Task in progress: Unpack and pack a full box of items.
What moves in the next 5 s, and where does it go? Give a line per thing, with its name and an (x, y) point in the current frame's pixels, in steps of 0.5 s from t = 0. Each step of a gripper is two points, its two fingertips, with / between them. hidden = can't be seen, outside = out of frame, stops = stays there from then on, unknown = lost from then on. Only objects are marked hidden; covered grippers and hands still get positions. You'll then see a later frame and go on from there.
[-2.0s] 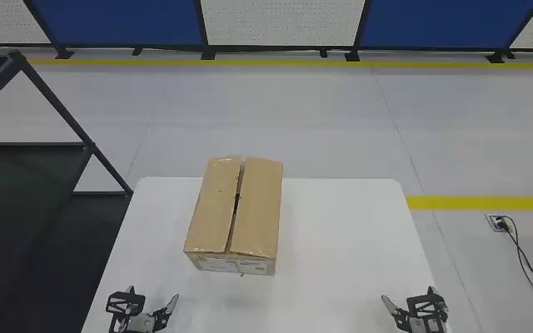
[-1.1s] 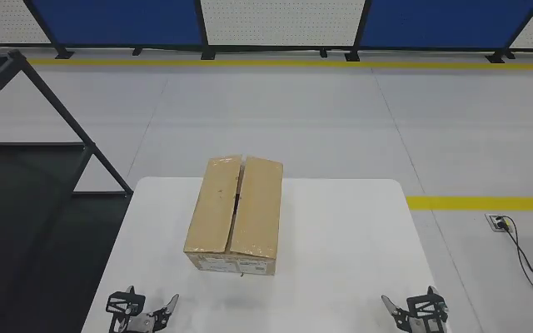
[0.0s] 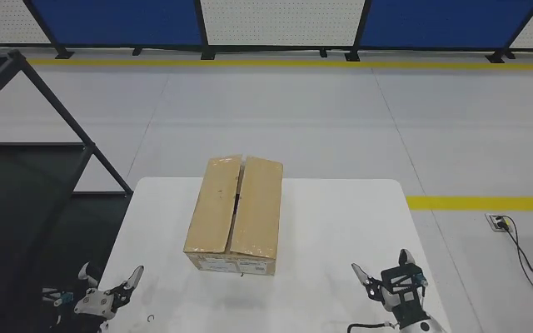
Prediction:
cardboard box: (236, 216) (236, 216) (236, 216) (238, 216) (239, 216) (248, 217) (261, 219) (264, 220) stops
robot's left gripper: (88, 265)/(144, 268) (98, 246)/(153, 245) (95, 239)/(149, 226) (136, 228)/(187, 227) (139, 232)/(190, 230) (162, 234)/(211, 240) (198, 236)/(244, 255) (136, 233)/(184, 227) (118, 232)/(165, 222) (119, 232)/(166, 222) (117, 236)/(163, 225)
robot's right gripper: (350, 267)/(406, 251) (353, 250)/(407, 248) (355, 243)/(409, 250) (361, 242)/(414, 254) (362, 246)/(416, 258) (346, 255)/(400, 254) (338, 260)/(392, 248) (319, 269)/(372, 243) (306, 252)/(340, 218) (296, 257)/(321, 223) (292, 237)/(304, 217)

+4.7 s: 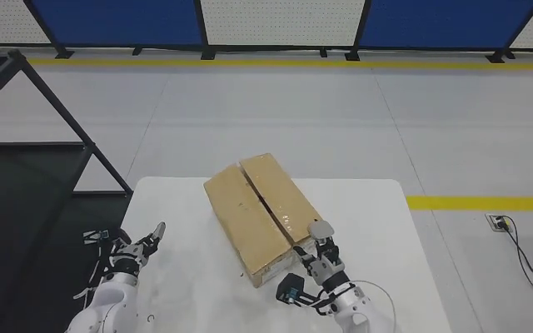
cardboard box: (264, 220) (268, 222) (272, 224) (274, 232) (277, 241) (277, 249) (275, 258) (271, 262) (274, 264) (277, 266) (280, 269)
robot's left gripper: (119, 234)/(166, 224) (113, 237)/(161, 225) (115, 233)/(162, 221) (119, 231)/(166, 220) (126, 223)/(173, 219) (143, 212)/(190, 217) (146, 209)/(193, 214) (163, 213)/(207, 226) (168, 220)/(211, 236) (174, 226)/(217, 245) (178, 232)/(221, 253)
robot's right gripper: (294, 249)/(318, 220) (292, 226)/(296, 220) (304, 225)/(304, 225) (307, 241)/(307, 240) (312, 250)/(312, 250) (316, 263)/(316, 263) (311, 273)/(311, 273) (310, 271)/(310, 271) (309, 271)/(316, 256) (331, 273)/(359, 239) (357, 277)/(387, 242)

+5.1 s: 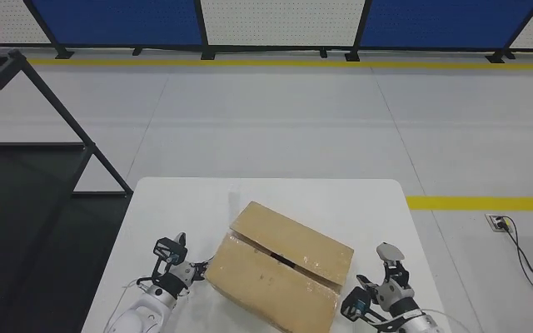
cardboard box: (281, 270) (285, 273) (286, 274) (290, 275) (289, 270) (284, 259) (281, 252) (282, 250) (283, 250) (278, 248) (277, 248)
robot's left gripper: (180, 233)/(222, 256) (185, 240)/(227, 265) (186, 241)/(228, 267) (194, 241)/(234, 269) (191, 239)/(232, 267) (185, 238)/(227, 263) (183, 237)/(226, 261) (148, 228)/(195, 244) (150, 230)/(196, 246) (153, 221)/(199, 239) (168, 206)/(207, 228)
robot's right gripper: (358, 277)/(387, 242) (358, 276)/(386, 241) (367, 317)/(400, 276) outside/(369, 315) outside/(360, 291) (321, 316)/(349, 269) (319, 301)/(346, 257) (336, 293)/(370, 254) (344, 288)/(382, 254) stops

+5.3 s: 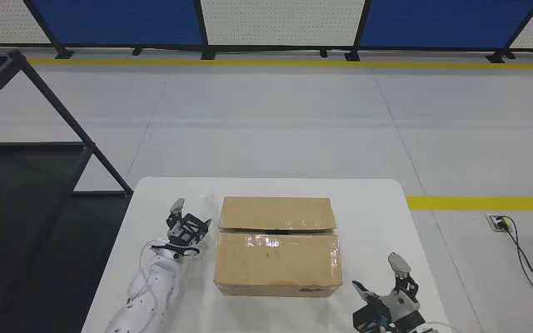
robot's left gripper: (176, 197)/(212, 221) (185, 189)/(218, 214) (168, 182)/(208, 200) (143, 194)/(189, 202) (119, 215)/(170, 213) (92, 233)/(146, 223) (73, 248)/(129, 234) (66, 266)/(122, 251) (45, 283)/(104, 263) (42, 271)/(107, 250) (65, 239)/(137, 238)
robot's right gripper: (352, 283)/(397, 252) (355, 286)/(401, 256) (355, 285)/(400, 254) (349, 279)/(392, 247) (345, 277)/(388, 244) (340, 275)/(379, 240) (337, 273)/(374, 237) (334, 270)/(369, 233) (332, 268)/(366, 230) (330, 265)/(364, 227) (347, 249)/(384, 210)

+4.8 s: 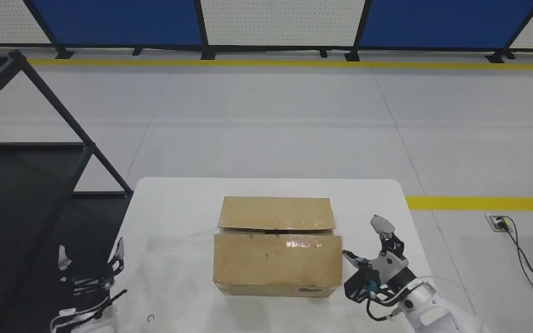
cardboard box: (277, 248) (277, 248) (277, 248) (277, 248) (277, 248) (277, 248) (277, 248) (274, 248) (271, 252) (269, 256) (269, 256)
robot's left gripper: (52, 249)/(124, 238) (73, 237)/(143, 241) (115, 221)/(163, 238) (150, 226)/(176, 249) (174, 229)/(182, 237) (188, 247)/(181, 244) (189, 236)/(183, 227) (191, 238)/(186, 230) (206, 252)/(201, 252) (219, 285)/(211, 289) (219, 303)/(223, 311)
robot's right gripper: (342, 253)/(378, 215) (347, 249)/(384, 210) (357, 235)/(409, 192) (368, 230)/(403, 191) (359, 226)/(376, 199) (362, 240)/(362, 226) (341, 248)/(343, 240) (356, 269)/(337, 251) (356, 312)/(332, 280) outside/(329, 313) (343, 328)/(331, 299)

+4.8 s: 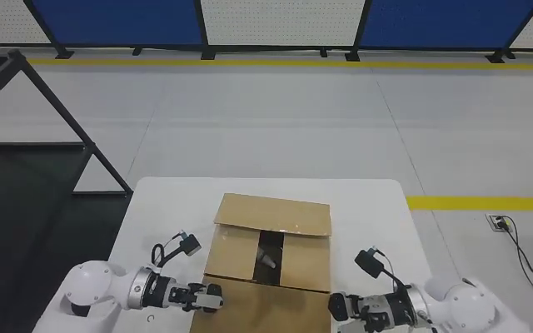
robot's left gripper: (220, 298)/(220, 303) (219, 307)/(223, 317) (220, 309)/(226, 318) (225, 309)/(229, 317) (222, 287)/(218, 291) (188, 250)/(168, 246) (183, 254)/(162, 253) (182, 256)/(160, 254) (183, 251)/(166, 245) (196, 254)/(198, 244) (207, 259)/(209, 251)
robot's right gripper: outside/(330, 306) (350, 307)/(333, 281) (353, 294)/(338, 271) (365, 238)/(339, 248) (352, 233)/(330, 254) (333, 212)/(320, 240) (334, 178)/(321, 199) (327, 170)/(319, 190) (319, 157)/(315, 182) (312, 156)/(315, 184) (310, 164)/(315, 191)

